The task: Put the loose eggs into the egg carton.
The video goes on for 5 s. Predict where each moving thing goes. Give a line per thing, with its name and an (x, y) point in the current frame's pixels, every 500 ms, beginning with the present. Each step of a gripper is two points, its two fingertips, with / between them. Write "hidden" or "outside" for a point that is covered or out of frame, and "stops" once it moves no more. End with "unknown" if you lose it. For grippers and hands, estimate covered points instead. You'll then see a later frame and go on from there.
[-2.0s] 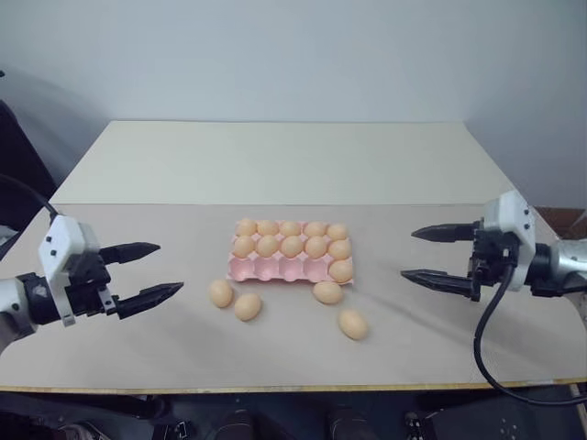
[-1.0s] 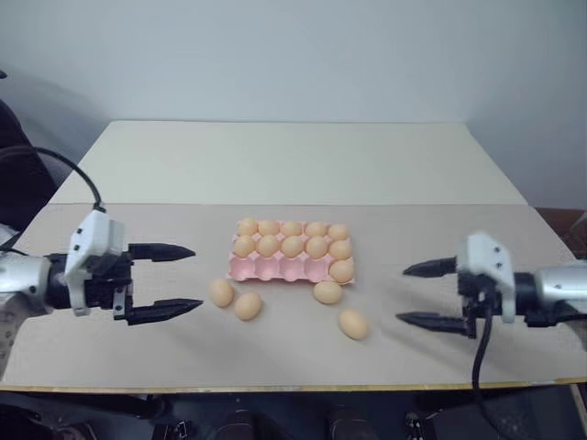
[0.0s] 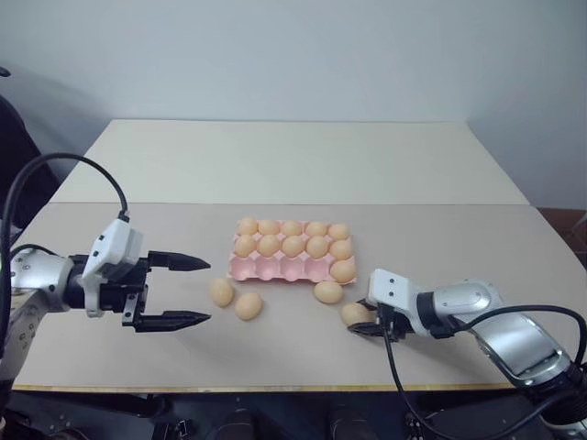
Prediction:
brown egg: (356, 316) (332, 280) (316, 265) stops
brown egg: (327, 292) (327, 292) (328, 292) (329, 292) (329, 292) (329, 297) (329, 302) (320, 301) (306, 271) (291, 251) (289, 258)
left gripper: (211, 266)/(211, 316) (202, 239)/(210, 286) (194, 223)/(207, 268) (183, 227)/(195, 272) (175, 233)/(186, 277) (179, 234)/(189, 279) (182, 236)/(192, 281) (183, 237)/(193, 283) (182, 236)/(192, 282) stops
right gripper: (354, 302)/(348, 328) (333, 266)/(323, 291) (324, 249)/(316, 278) (375, 254)/(367, 291) (415, 258)/(406, 302) (378, 269)/(372, 312) (341, 279)/(338, 322) (320, 275)/(317, 313) (309, 254)/(303, 281) (295, 240)/(286, 258) (345, 239)/(335, 268)

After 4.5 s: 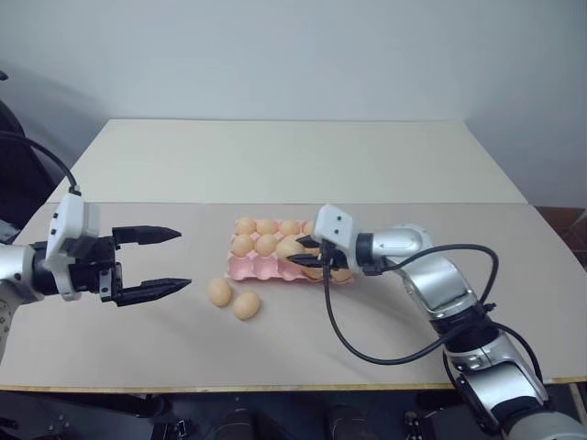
brown egg: (291, 251) (289, 258) (288, 265) (288, 266) (288, 266) (290, 266) (293, 266) (296, 266) (292, 266) stops
brown egg: (219, 292) (218, 292) (218, 292) (218, 292) (219, 292) (216, 290) (198, 277) (219, 255) (264, 260) (264, 265) (265, 265)
left gripper: (182, 234)/(192, 280) (179, 232)/(190, 278) (177, 231)/(187, 276) (176, 239)/(187, 283) (190, 255)/(200, 297) (216, 274)/(222, 310) (206, 262)/(210, 291) (232, 241)/(235, 266) (266, 237)/(270, 268) (233, 222)/(243, 262) (212, 241)/(221, 286)
right gripper: (295, 240)/(286, 258) (345, 239)/(335, 268) (395, 238)/(385, 278) (413, 243)/(403, 286) (408, 241)/(398, 285) (404, 240)/(393, 285) (404, 241)/(392, 286) (402, 241)/(390, 286) (402, 242)/(388, 287) (401, 240)/(388, 285) (395, 239)/(384, 282)

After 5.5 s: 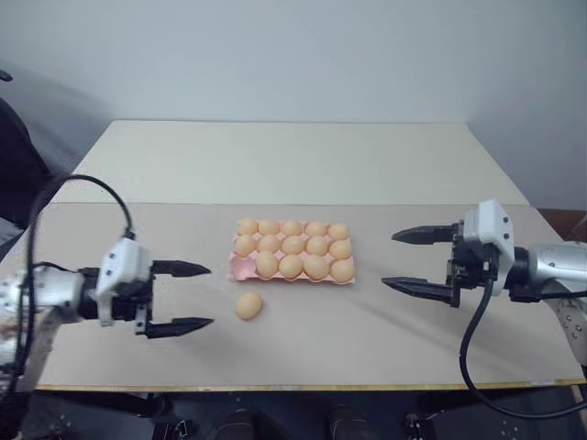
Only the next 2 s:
brown egg: (249, 306) (248, 307) (245, 306) (236, 247) (241, 263)
left gripper: (212, 271)/(215, 320) (236, 284)/(238, 320) (254, 293)/(255, 319) (239, 233)/(249, 258) (249, 240)/(258, 270)

